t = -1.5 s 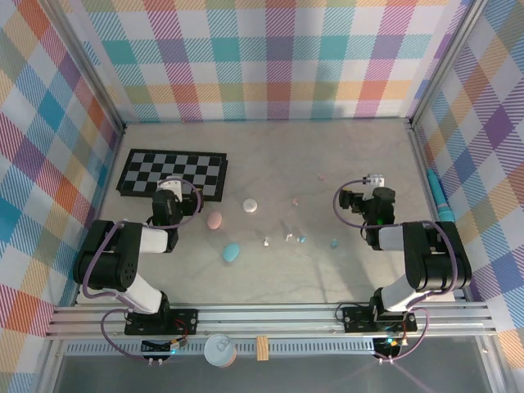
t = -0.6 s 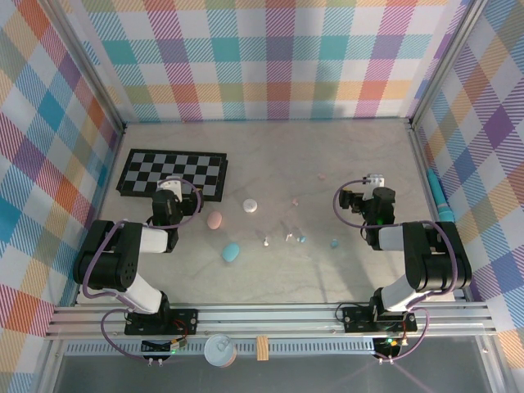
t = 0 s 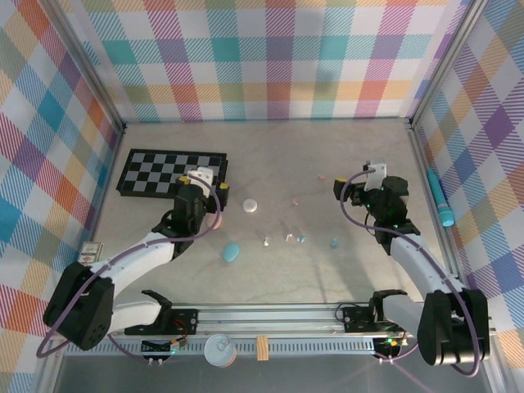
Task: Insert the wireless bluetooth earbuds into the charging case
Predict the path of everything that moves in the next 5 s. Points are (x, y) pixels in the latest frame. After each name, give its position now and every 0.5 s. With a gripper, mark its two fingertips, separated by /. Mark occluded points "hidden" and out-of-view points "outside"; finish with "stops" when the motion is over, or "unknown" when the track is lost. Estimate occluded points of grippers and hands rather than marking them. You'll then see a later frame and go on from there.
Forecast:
blue charging case: (231, 252) hidden hidden hidden hidden hidden hidden (267, 218) (267, 220) (268, 220) (275, 209)
robot's left gripper: (190, 179)/(221, 185) (207, 213)/(236, 224) (213, 242)/(238, 253) (220, 251)/(236, 260) (224, 254)/(233, 259) (233, 239)/(241, 244) (257, 221)/(263, 228) (262, 221)/(268, 229) (262, 222)/(268, 230) (262, 221)/(269, 230) (260, 201)/(277, 220)
robot's right gripper: (338, 179)/(366, 176) (316, 200)/(338, 197) (313, 207)/(333, 207) (313, 209)/(334, 209) (314, 209)/(335, 211) (308, 207)/(325, 214) (285, 209)/(295, 221) (271, 216)/(276, 222) (269, 219)/(274, 224) (271, 219)/(274, 222) (280, 207)/(282, 210)

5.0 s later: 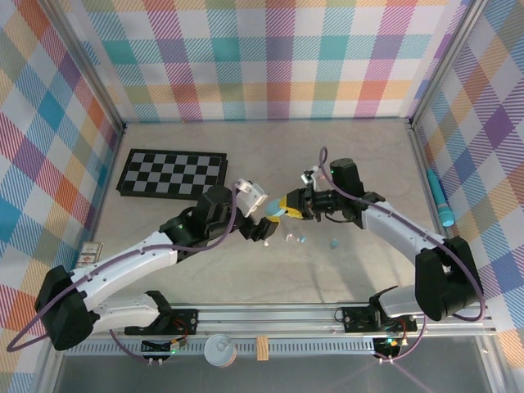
blue charging case: (275, 208) (279, 198) (283, 188) (287, 180) (287, 180) (284, 187) (280, 195) (277, 203) (275, 202) (273, 199) (272, 197)
robot's left gripper: (259, 199)/(277, 219) (267, 183)/(287, 206) (281, 175)/(293, 195) (284, 177)/(292, 193) (286, 179)/(291, 189) (283, 182)/(287, 191) (273, 190)/(275, 200) (275, 201)/(276, 211) stops
robot's right gripper: (281, 206)/(283, 209) (291, 187)/(292, 191) (295, 181)/(294, 185) (295, 180)/(294, 183) (294, 180)/(293, 184) (295, 178)/(297, 192) (292, 194)/(309, 179) (279, 210)/(290, 179) (277, 205)/(290, 175) (279, 188)/(298, 160) (279, 184)/(298, 157)

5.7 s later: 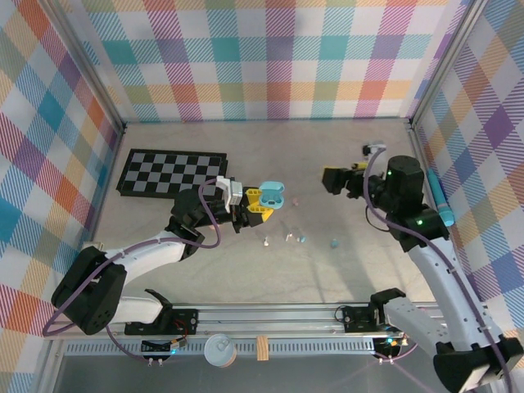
robot's right gripper: (324, 169)/(350, 166) (327, 216)/(344, 231) (309, 228)/(318, 237) (301, 232)/(309, 240) (298, 235)/(306, 242) (296, 232)/(302, 238) (295, 234)/(300, 239) (294, 233)/(298, 237) (293, 232)/(296, 236) (293, 232)/(295, 235) (299, 223)/(302, 225)

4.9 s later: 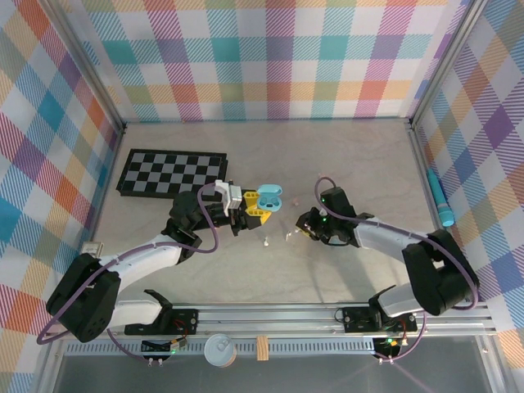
blue charging case: (269, 198) (272, 201) (275, 198) (277, 200) (278, 201) (278, 199) (277, 196) (276, 193) stops
blue earbud: (299, 230) (306, 225) (300, 206) (283, 201) hidden hidden hidden hidden (279, 194) stops
robot's left gripper: (268, 201)/(270, 211) (269, 204)/(272, 212) (273, 201)/(276, 209) (274, 204)/(278, 212) (275, 204)/(279, 213) (275, 202)/(279, 210) (275, 201)/(279, 209) (275, 195)/(279, 203) stops
robot's right gripper: (297, 226)/(300, 229) (304, 221)/(308, 224) (298, 202)/(302, 205) (282, 197)/(286, 199) (274, 197)/(278, 199) (272, 199)/(277, 201) (270, 197)/(278, 201) (292, 198)/(304, 202) (336, 233)/(346, 242) (329, 236)/(342, 245) (324, 236)/(338, 242)

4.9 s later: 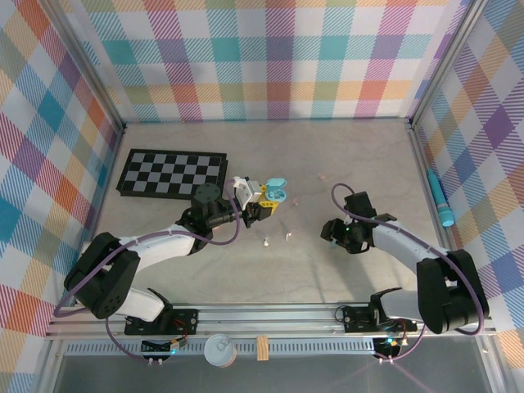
blue charging case: (276, 191) (276, 191) (276, 191) (262, 187) (249, 183) (235, 179) (233, 177) (233, 177) (239, 183) (256, 190) (267, 199)
blue earbud: (279, 195) (279, 195) (279, 195) (266, 191) (254, 187) (241, 183) (239, 181) (239, 181) (245, 188) (261, 195) (272, 203)
robot's left gripper: (273, 194)/(277, 202) (272, 194)/(277, 202) (273, 194)/(277, 203) (254, 195)/(260, 202) (239, 187)/(245, 194) (232, 183)/(239, 189) (230, 182)/(238, 187) (230, 181)/(238, 187) (237, 187)/(243, 193) (252, 194)/(257, 201) (269, 203)/(272, 212)
robot's right gripper: (325, 236)/(339, 242) (320, 238)/(333, 244) (313, 239)/(326, 244) (316, 233)/(332, 234) (322, 239)/(334, 235) (324, 242)/(332, 239) (326, 243)/(333, 240) (329, 243)/(333, 240) (321, 236)/(327, 234) (294, 218)/(299, 218) (279, 199)/(283, 199)

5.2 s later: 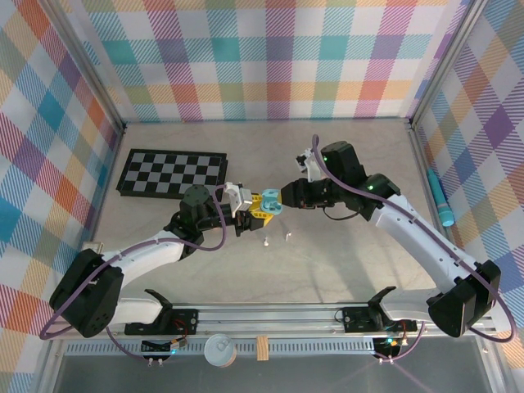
blue charging case: (271, 202) (271, 201) (271, 200) (271, 200) (271, 200) (269, 197) (268, 188) (267, 178) (266, 176) (276, 166) (272, 179)
robot's left gripper: (270, 205)/(272, 214) (270, 203)/(272, 212) (270, 203)/(272, 212) (269, 202)/(272, 211) (269, 203)/(271, 212) (267, 197)/(270, 207) (264, 185)/(268, 194) (266, 177)/(271, 185) (265, 175)/(271, 185) (242, 181)/(262, 204) (229, 190)/(252, 209)
robot's right gripper: (278, 199)/(282, 199) (278, 202)/(282, 202) (277, 203)/(281, 203) (278, 200)/(288, 200) (269, 175)/(287, 176) (268, 182)/(287, 183) (276, 176)/(287, 184) (267, 172)/(269, 182) (268, 175)/(268, 180) (276, 165)/(280, 168) (270, 176)/(274, 180)

